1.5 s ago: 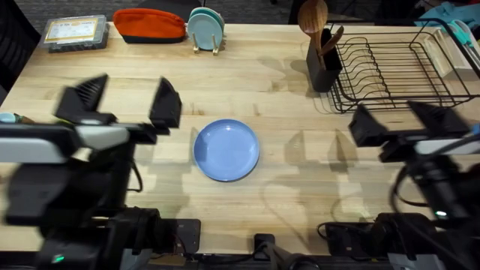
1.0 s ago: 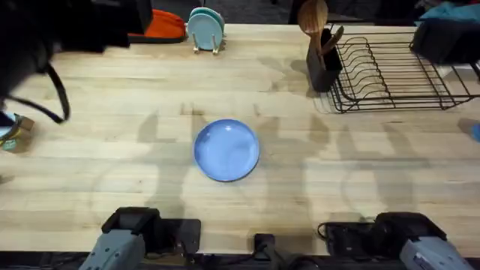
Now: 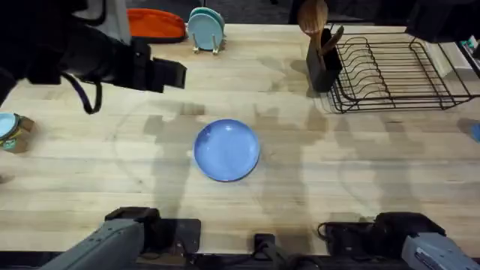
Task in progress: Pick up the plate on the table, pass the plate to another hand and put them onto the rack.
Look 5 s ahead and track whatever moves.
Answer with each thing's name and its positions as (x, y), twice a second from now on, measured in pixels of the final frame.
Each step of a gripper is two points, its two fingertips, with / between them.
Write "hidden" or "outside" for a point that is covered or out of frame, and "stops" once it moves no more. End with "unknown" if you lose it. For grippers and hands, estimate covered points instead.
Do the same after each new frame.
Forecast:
blue plate: (227, 150) (227, 150) (227, 150) (227, 149) (230, 142) (236, 122) (242, 98) (249, 74) stops
robot's left gripper: (126, 70)/(171, 77) (159, 96)/(194, 100) (188, 105)/(218, 113) (199, 115)/(227, 124) (213, 118)/(223, 125) (220, 74)/(220, 74) (222, 48)/(222, 48) (226, 46)/(226, 46) stops
robot's right gripper: (422, 4)/outside (421, 4)/outside (421, 4)/outside (420, 7)/outside (419, 8)/outside (406, 14)/(465, 13) (387, 13)/(431, 24) (340, 31)/(366, 52) (299, 56)/(338, 62) (276, 74)/(315, 76) (264, 80)/(299, 82)

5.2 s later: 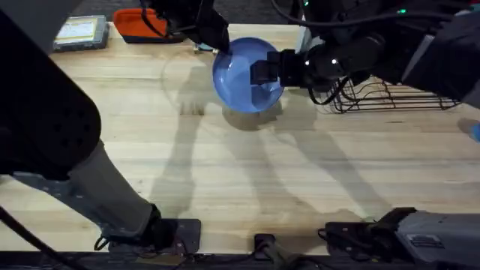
blue plate: (248, 75) (248, 75) (248, 70) (249, 65) (347, 42) (366, 26) (384, 9) (387, 9) (379, 20) (371, 30) (367, 33)
robot's left gripper: (226, 46)/(226, 46) (226, 46)/(226, 46) (222, 45)/(222, 45) (205, 44)/(232, 38) outside stops
robot's right gripper: (261, 76)/(295, 78) (255, 80)/(287, 82) (272, 82)/(272, 82) (280, 70)/(280, 70) (393, 33)/(393, 33) outside outside outside outside (394, 14)/(394, 14) (373, 41)/(400, 8)

